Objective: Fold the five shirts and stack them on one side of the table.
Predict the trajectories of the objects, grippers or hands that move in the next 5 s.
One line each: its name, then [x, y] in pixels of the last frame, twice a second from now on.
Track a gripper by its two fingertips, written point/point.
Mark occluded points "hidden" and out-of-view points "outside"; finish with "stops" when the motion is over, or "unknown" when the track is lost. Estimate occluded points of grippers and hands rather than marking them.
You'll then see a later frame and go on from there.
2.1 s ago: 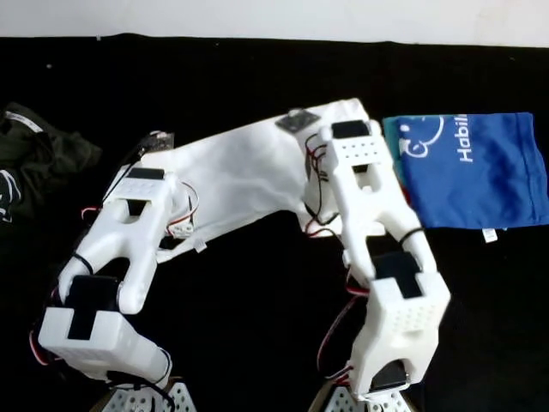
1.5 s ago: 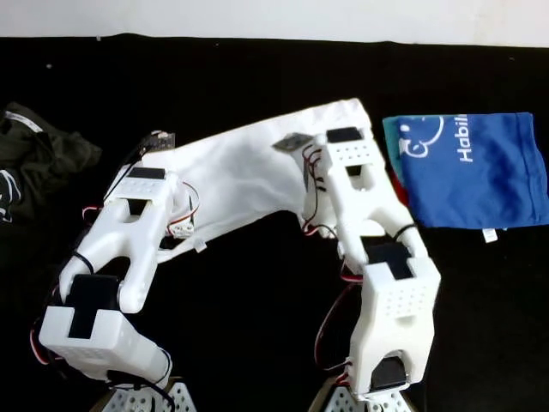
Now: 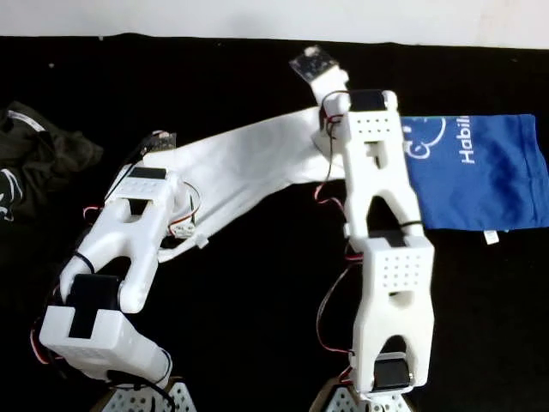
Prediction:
left gripper: [170, 244]/[161, 242] [170, 244]/[161, 242] [170, 243]/[158, 240] [169, 241]/[156, 239] [169, 240]/[153, 237] [165, 223]/[137, 221] [161, 215]/[125, 219] [158, 212]/[119, 218] [151, 212]/[113, 219] [147, 203]/[114, 213] [151, 208]/[128, 211]
right gripper: [343, 148]/[352, 144] [347, 118]/[357, 116] [337, 122]/[350, 117] [326, 126]/[343, 119] [315, 130]/[335, 120] [341, 124]/[363, 118] [357, 130]/[380, 126] [358, 154]/[380, 148] [356, 155]/[378, 149] [350, 158]/[373, 151] [352, 161]/[374, 153]

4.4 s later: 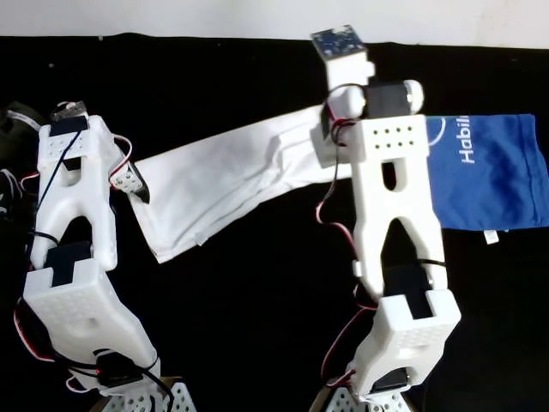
white shirt: [248, 172] [248, 172] [248, 173] [179, 194] [192, 184] [233, 174] [245, 171] stops
left gripper: [147, 203]/[111, 213] [151, 207]/[125, 212] [154, 211]/[140, 210] [51, 225]/[41, 228] [118, 176]/[108, 176] [225, 165]/[216, 163] [268, 154]/[259, 152] [277, 146]/[267, 145] [282, 163]/[273, 161] [287, 180]/[279, 177] [251, 180]/[242, 178]
right gripper: [350, 158]/[372, 150] [351, 160]/[374, 152] [353, 163]/[375, 154] [359, 212]/[378, 204] [358, 269]/[371, 264] [359, 296]/[369, 293] stops

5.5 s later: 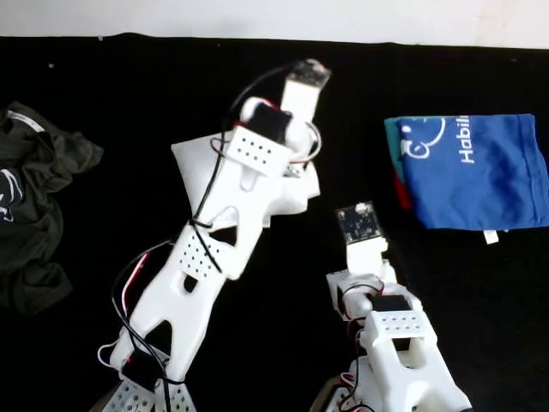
left gripper: [284, 179]/[275, 175] [278, 185]/[269, 181] [283, 174]/[274, 171] [279, 164]/[271, 163] [283, 157]/[274, 156] [256, 161]/[247, 158] [216, 198]/[207, 196] [222, 203]/[213, 199] [187, 208]/[178, 205] [162, 257]/[153, 256] [158, 267]/[149, 268]
right gripper: [359, 297]/[369, 294] [359, 297]/[369, 294] [359, 297]/[370, 294] [359, 297]/[370, 294] [359, 297]/[370, 294] [359, 297]/[370, 294] [359, 297]/[370, 294] [359, 297]/[370, 294] [363, 285]/[375, 281] [364, 229]/[384, 225] [324, 179]/[349, 174]

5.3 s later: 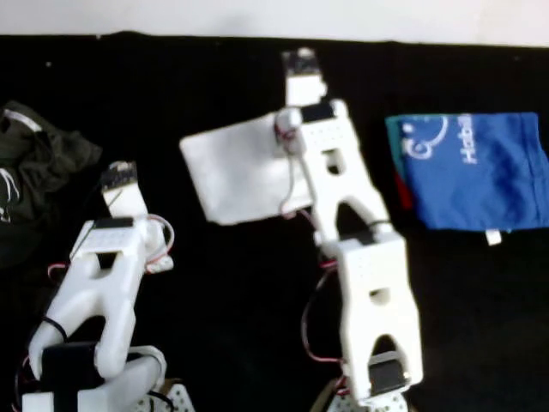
white shirt: [256, 168] [257, 170] [272, 173] [331, 162] [407, 142] [430, 153] [452, 163] [466, 169] [468, 171] stops
right gripper: [300, 149]/[328, 143] [299, 158]/[314, 155] [316, 159]/[326, 156] [366, 131]/[375, 129] [431, 91]/[441, 90] [468, 109]/[479, 109] [506, 127]/[516, 128] [525, 127]/[540, 130] [517, 144]/[528, 147] [528, 147]/[538, 150] [515, 122]/[527, 126]

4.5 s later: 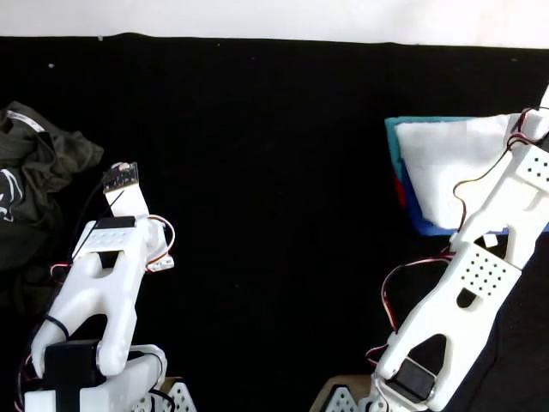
dark olive shirt: [34, 199] [34, 199] [34, 199] [34, 199] [34, 199] [34, 199] [34, 199] [34, 196] [68, 180] [201, 176] [186, 196]
left gripper: [156, 272]/[148, 275] [156, 272]/[148, 275] [156, 272]/[148, 275] [156, 272]/[148, 275] outside outside outside outside [70, 139]/[60, 141] [156, 82]/[143, 82] outside
right gripper: [528, 147]/[538, 150] [515, 122]/[527, 126] [457, 164]/[471, 162] [366, 267]/[378, 262] [346, 301]/[356, 295] [345, 312]/[354, 306] [345, 312]/[354, 306] [345, 312]/[354, 306] [345, 312]/[354, 306] [338, 307]/[348, 301] [305, 283]/[319, 273]

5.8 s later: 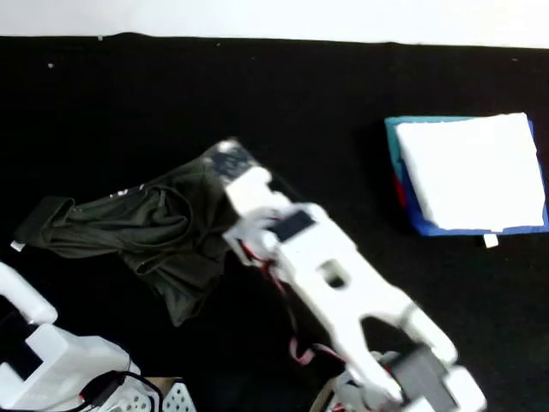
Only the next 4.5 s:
dark olive shirt: [161, 227] [195, 195] [228, 163] [244, 152] [247, 154] [251, 156] [253, 160] [254, 165] stops
left gripper: outside outside [19, 239]/[9, 247] [23, 239]/[9, 248] [29, 239]/[11, 250] [35, 239]/[13, 252] [43, 238]/[18, 251] [51, 237]/[26, 250] stops
right gripper: [253, 245]/[272, 229] [258, 181]/[273, 170] [262, 118]/[274, 110] [265, 81]/[276, 75] [266, 61]/[277, 56] [267, 41]/[279, 36] [288, 70]/[302, 64] [313, 111]/[331, 103] [303, 162]/[324, 151] [287, 215]/[309, 205]

